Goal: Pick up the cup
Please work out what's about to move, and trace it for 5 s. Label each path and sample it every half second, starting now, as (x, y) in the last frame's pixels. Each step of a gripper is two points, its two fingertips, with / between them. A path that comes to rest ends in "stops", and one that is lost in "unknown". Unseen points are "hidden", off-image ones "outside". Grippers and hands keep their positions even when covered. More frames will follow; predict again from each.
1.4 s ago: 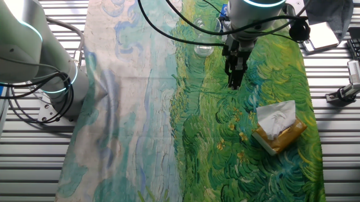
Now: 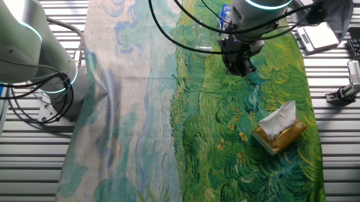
gripper: (230, 72)/(230, 72) (231, 63)/(231, 63) (219, 34)/(225, 43) (211, 22)/(220, 36) (207, 9)/(221, 33) (203, 9)/(217, 33) (199, 12)/(213, 35) (199, 13)/(213, 36) stops

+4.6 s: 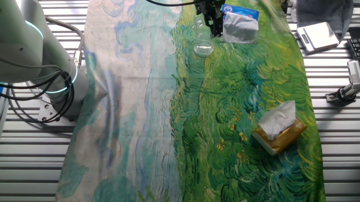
clear plastic cup: (206, 36) (206, 36) (206, 36) (205, 35) (205, 35) (206, 35) (210, 41) (214, 38) (214, 36) (212, 35) (211, 35)
gripper: (199, 14)/(213, 36) (200, 15)/(213, 37) (200, 17)/(213, 39) (200, 18)/(212, 38) (200, 16)/(212, 37) (202, 18)/(214, 40) (205, 22)/(220, 46) (211, 16)/(227, 41) (211, 12)/(227, 38) (206, 12)/(222, 39) (207, 11)/(223, 38)

